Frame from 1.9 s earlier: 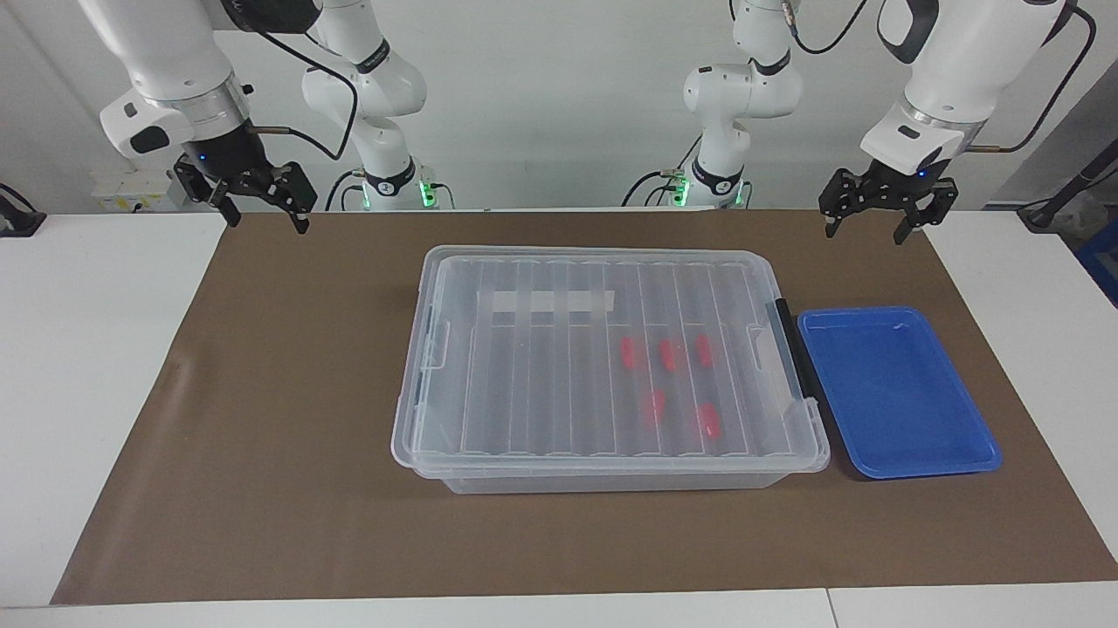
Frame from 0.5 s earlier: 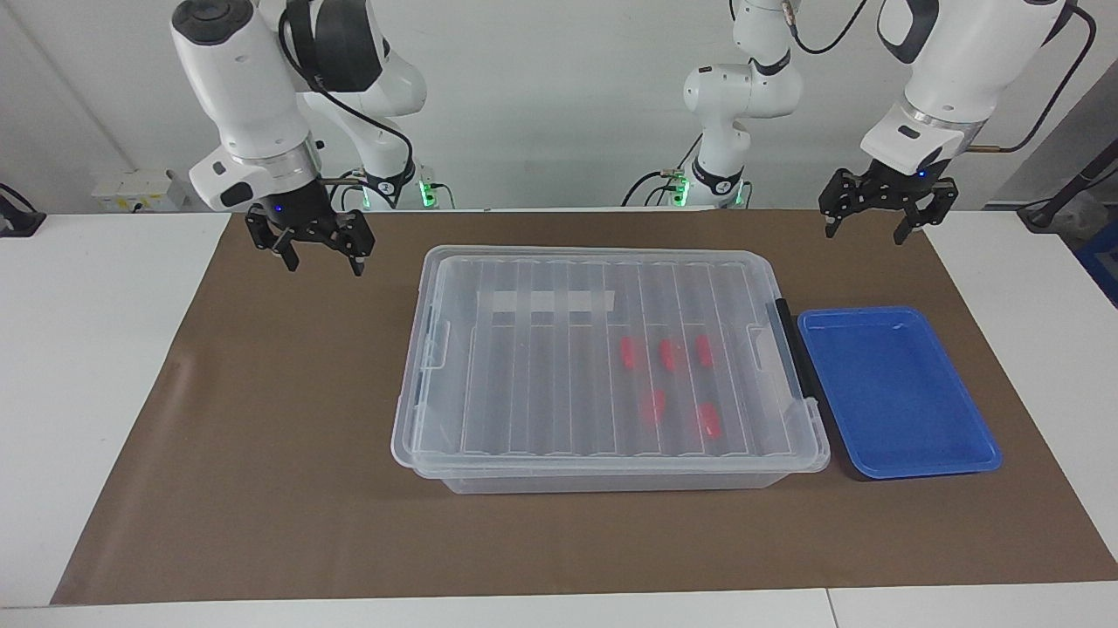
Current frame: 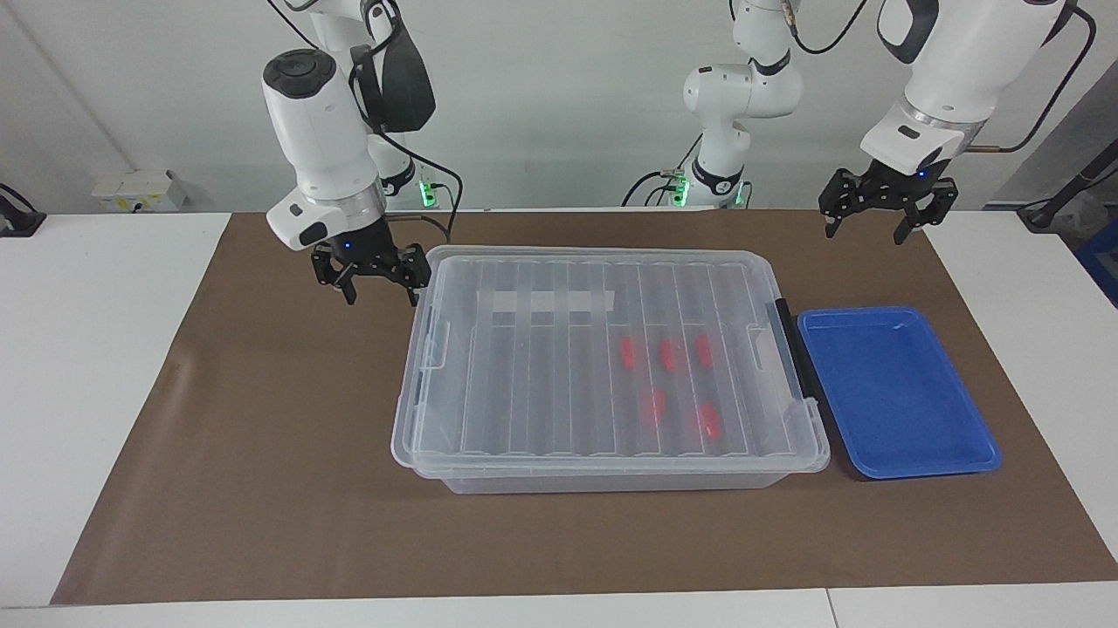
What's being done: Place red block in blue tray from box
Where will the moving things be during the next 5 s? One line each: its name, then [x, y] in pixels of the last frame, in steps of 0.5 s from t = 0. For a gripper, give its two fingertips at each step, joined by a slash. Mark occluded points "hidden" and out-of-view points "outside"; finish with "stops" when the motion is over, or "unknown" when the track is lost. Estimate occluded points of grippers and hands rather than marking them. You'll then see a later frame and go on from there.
clear plastic box lid: [606, 358] [606, 358] [606, 358] [606, 358] [580, 358] [528, 358] [479, 356] [441, 354] stops
robot's left gripper: [835, 232]/[898, 238] [835, 232]/[898, 238] [835, 232]/[898, 238] [835, 232]/[898, 238] [835, 232]/[898, 238] [835, 232]/[898, 238] [836, 232]/[899, 238] [826, 255]/[881, 245] [763, 288]/[814, 275] [712, 349]/[761, 337] [688, 391]/[733, 375]
robot's right gripper: [355, 301]/[413, 303] [369, 322]/[425, 323] [380, 331]/[434, 332] [375, 332]/[430, 333] [347, 339]/[403, 337] [297, 347]/[355, 340] [249, 348]/[309, 337] [213, 347]/[274, 333] [214, 345]/[275, 330] [226, 318]/[289, 308] [255, 285]/[316, 287]

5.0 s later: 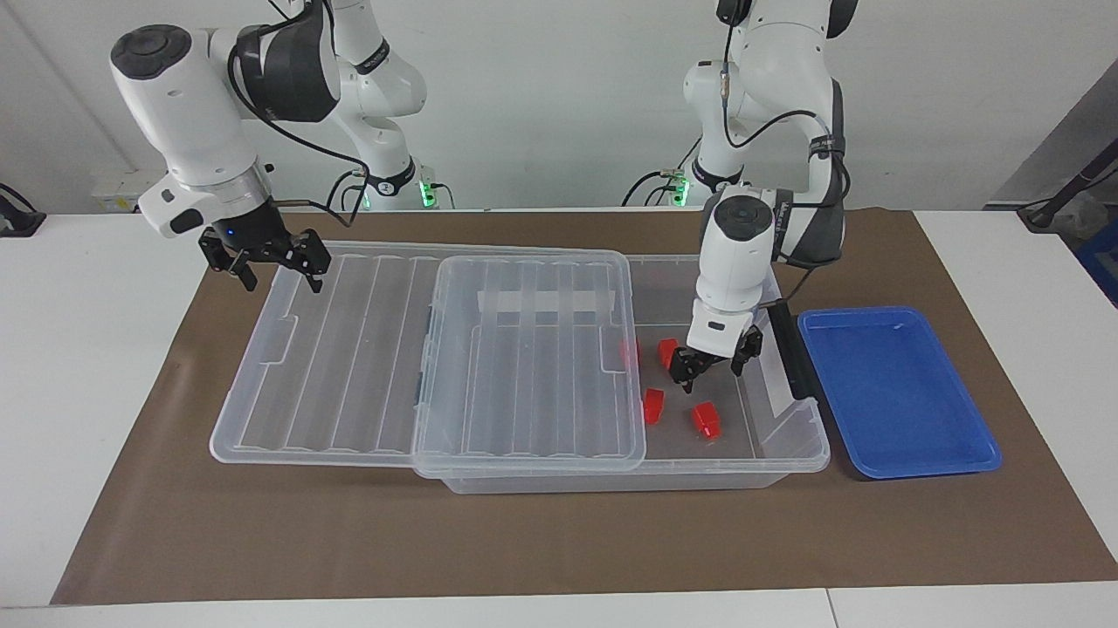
red block: [706, 420] [706, 420] [706, 420] [706, 420] [706, 420] [711, 420] [726, 405] [772, 340] [880, 299] [927, 317] [922, 344]
robot's left gripper: [690, 390]/[735, 374] [685, 406]/[729, 390] [689, 418]/[733, 403] [689, 429]/[733, 415] [691, 429]/[728, 418] [701, 426]/[717, 421] [714, 412]/[731, 405] [758, 344]/[777, 337] [859, 297]/[880, 294] [918, 316]/[939, 315] [911, 347]/[931, 346]
robot's right gripper: [254, 286]/[315, 288] [236, 242]/[298, 248] [233, 233]/[296, 238] [237, 235]/[300, 240] [236, 235]/[299, 240] [238, 234]/[301, 239] [240, 232]/[303, 237] [252, 254]/[291, 257] [236, 294]/[236, 294] [226, 340]/[226, 340] [243, 355]/[244, 355]

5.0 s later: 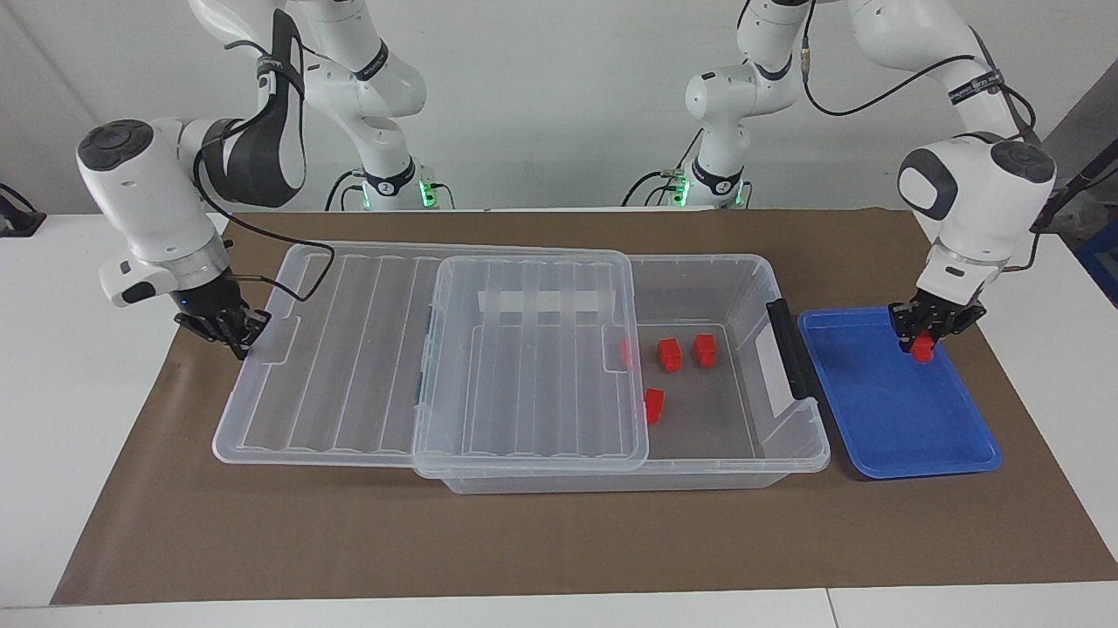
clear plastic box lid: [438, 352] [479, 354] [531, 356] [577, 356] [592, 357] [608, 358] stops
red block: [921, 347] [894, 377] [886, 389] [880, 393] stops
robot's left gripper: [908, 349]/[927, 348] [882, 381]/[901, 381] [875, 392]/[893, 391] [870, 396]/[887, 394] [868, 403]/[885, 402] [855, 402]/[895, 399] [855, 393]/[895, 390] [868, 350]/[911, 349] [879, 296]/[933, 297] [884, 269]/[942, 271] [855, 271]/[915, 275]
robot's right gripper: [246, 355]/[246, 355] [284, 357]/[285, 357] [337, 351]/[337, 351] [380, 342]/[380, 342] [404, 337]/[404, 337] [408, 336]/[409, 336] [373, 314]/[378, 313] [274, 282]/[327, 285] [244, 230]/[308, 236] stops

